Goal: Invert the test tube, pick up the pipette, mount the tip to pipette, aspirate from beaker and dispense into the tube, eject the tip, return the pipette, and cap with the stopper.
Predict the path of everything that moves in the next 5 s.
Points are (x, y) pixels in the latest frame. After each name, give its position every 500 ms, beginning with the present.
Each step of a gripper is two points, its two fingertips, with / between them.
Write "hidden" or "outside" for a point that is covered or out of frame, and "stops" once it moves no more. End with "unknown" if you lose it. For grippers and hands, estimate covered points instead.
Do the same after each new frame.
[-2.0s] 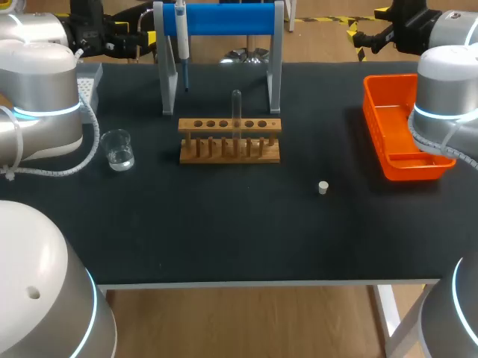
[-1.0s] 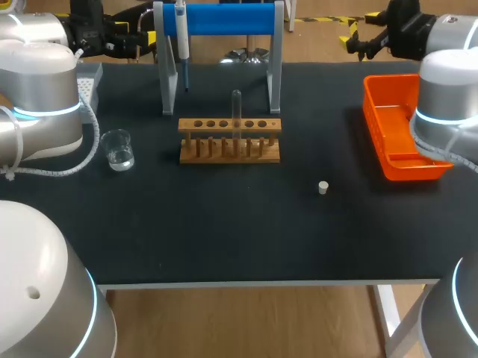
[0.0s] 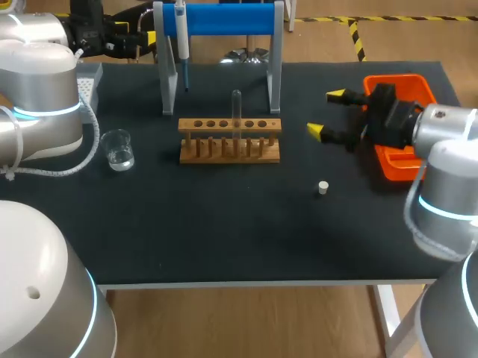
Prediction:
robot's left gripper: (129, 26)/(153, 34) (129, 26)/(153, 34) (139, 31)/(162, 41) (166, 82)/(188, 102) (178, 106)/(200, 127) stops
robot's right gripper: (307, 125)/(323, 98) (297, 138)/(314, 109) (297, 139)/(314, 110) (297, 138)/(313, 109) (297, 138)/(313, 109) (297, 138)/(313, 110) (291, 136)/(306, 106) (273, 126)/(278, 95) (255, 123)/(252, 95) (242, 120)/(236, 95) (232, 115)/(228, 98)

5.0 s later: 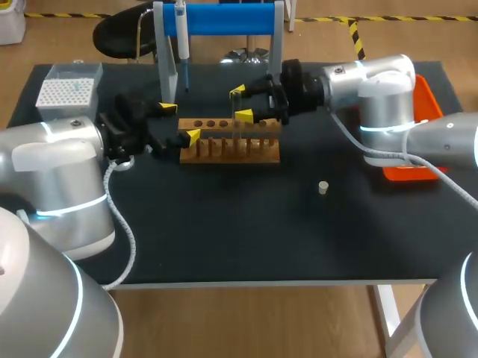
clear glass test tube: (237, 122) (237, 122) (237, 122) (237, 122) (236, 119) (237, 115) (237, 112) (237, 110) (238, 106) (243, 106) (247, 105)
robot's right gripper: (232, 115)/(228, 98) (228, 110)/(225, 98) (225, 111)/(223, 101) (225, 110)/(224, 104) (225, 107)/(224, 102) (226, 103)/(225, 98) (227, 100)/(226, 95) (226, 98)/(225, 92) (226, 93)/(225, 87) (225, 88)/(224, 82) (232, 90)/(232, 84)

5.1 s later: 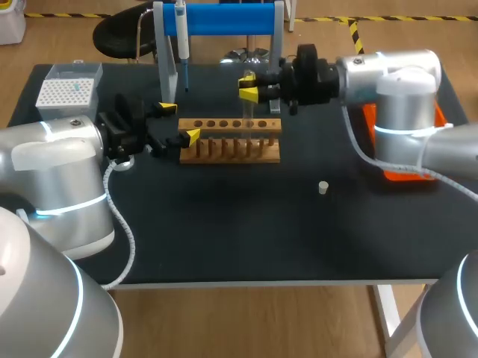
clear glass test tube: (248, 104) (260, 114) (265, 119) (268, 123) (274, 124) (273, 130) stops
robot's left gripper: (177, 109)/(198, 130) (177, 109)/(198, 130) (177, 109)/(198, 130) (177, 109)/(198, 130) (177, 109)/(198, 130) (177, 109)/(198, 130) (177, 109)/(198, 130) (177, 109)/(198, 130) (177, 109)/(198, 130) (177, 109)/(198, 130) (185, 101)/(204, 126)
robot's right gripper: (236, 92)/(235, 86) (250, 101)/(249, 94) (253, 102)/(253, 95) (255, 103)/(255, 98) (262, 94)/(261, 94) (257, 101)/(257, 105) (255, 102)/(254, 108) stops

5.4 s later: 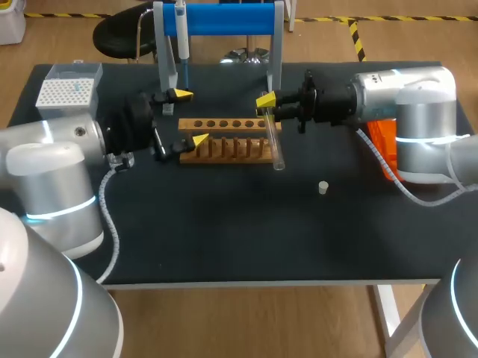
robot's left gripper: (193, 97)/(207, 133) (191, 94)/(203, 134) (201, 100)/(206, 138) (217, 112)/(220, 142) (246, 122)/(246, 152) (269, 128)/(265, 157) (283, 130)/(279, 160) (287, 135)/(284, 152) (287, 138)/(285, 149) (286, 139)/(284, 149) (285, 142)/(284, 148)

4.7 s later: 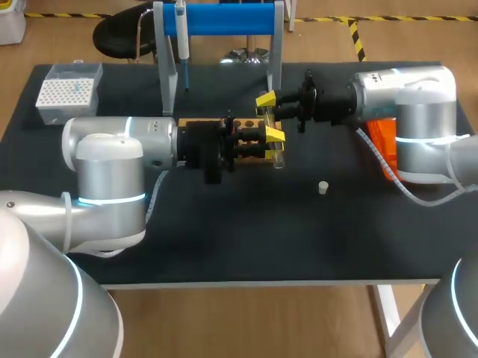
clear glass test tube: (272, 130) (272, 130) (272, 130) (269, 127) (266, 123) (261, 112) (255, 95) (243, 79) stops
robot's left gripper: (285, 141)/(284, 147) (285, 141)/(284, 147) (285, 141)/(284, 147) (285, 141)/(284, 147) (284, 139)/(284, 146) (270, 106)/(270, 116) (265, 96)/(264, 106) (255, 64)/(255, 72) (255, 68)/(255, 75) (252, 62)/(253, 69) (252, 62)/(253, 69)
robot's right gripper: (254, 104)/(254, 111) (254, 96)/(253, 119) (269, 95)/(269, 117) (303, 107)/(302, 110) (302, 117)/(303, 110) (302, 117)/(304, 110) (302, 117)/(304, 110) (302, 117)/(304, 110) (302, 117)/(304, 110) (302, 117)/(304, 110) (292, 127)/(297, 113)

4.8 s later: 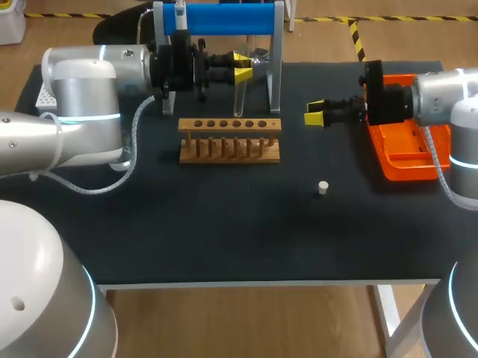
robot's right gripper: (302, 118)/(304, 110) (276, 133)/(286, 116) (262, 141)/(276, 120) (255, 149)/(271, 126) stops

